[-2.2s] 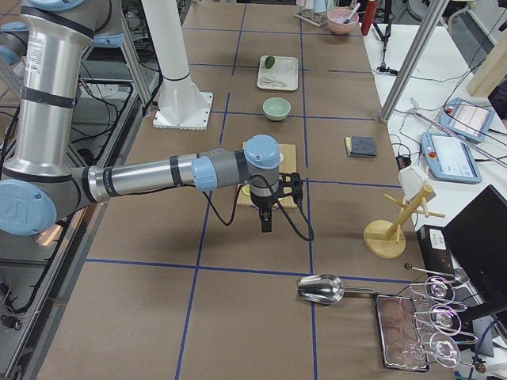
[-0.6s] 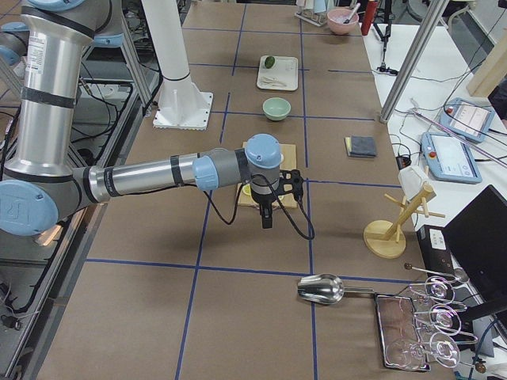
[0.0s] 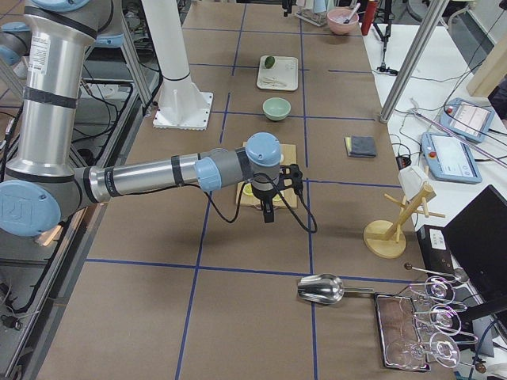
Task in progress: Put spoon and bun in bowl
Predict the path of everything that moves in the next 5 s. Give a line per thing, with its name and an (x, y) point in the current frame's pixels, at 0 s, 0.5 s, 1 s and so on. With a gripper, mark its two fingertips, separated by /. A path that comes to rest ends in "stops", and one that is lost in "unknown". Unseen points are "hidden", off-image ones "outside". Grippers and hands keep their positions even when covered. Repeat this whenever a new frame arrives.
robot's left gripper: (288, 15)/(284, 18) (290, 44)/(286, 48) (285, 70)/(281, 77) (279, 79)/(276, 85) (278, 82)/(276, 85) (280, 84)/(279, 85) (285, 89)/(284, 90) (291, 100)/(291, 101) (287, 105)/(286, 106) (289, 93)/(285, 98) (295, 74)/(291, 79)
robot's right gripper: (264, 194)/(268, 218) (264, 191)/(269, 215) (264, 191)/(269, 215) (264, 191)/(268, 216) (263, 192)/(268, 216) (263, 193)/(268, 217) (263, 191)/(268, 215) (261, 185)/(266, 209) (267, 166)/(271, 189) (274, 138)/(275, 157) (276, 140)/(276, 156)

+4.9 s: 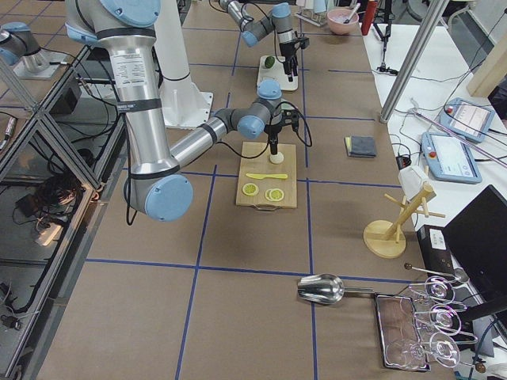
white bun: (276, 158) (276, 158) (276, 158) (276, 144) (275, 111) (274, 102) hidden hidden hidden hidden (273, 112)
robot's left gripper: (295, 76)/(290, 82) (296, 69)/(292, 75) (296, 68)/(292, 74) (299, 57)/(295, 62) (295, 27)/(290, 34) (294, 17)/(288, 24) (291, 16)/(286, 24) (293, 5)/(286, 14) outside outside outside
robot's right gripper: (274, 138)/(275, 154) (279, 147)/(279, 161) (278, 154)/(278, 160) (279, 143)/(279, 145) (277, 103)/(277, 105) (275, 97)/(275, 99) (280, 94)/(276, 106) (285, 110)/(281, 126) (288, 157)/(288, 176) (268, 210)/(271, 233) (262, 218)/(266, 243)

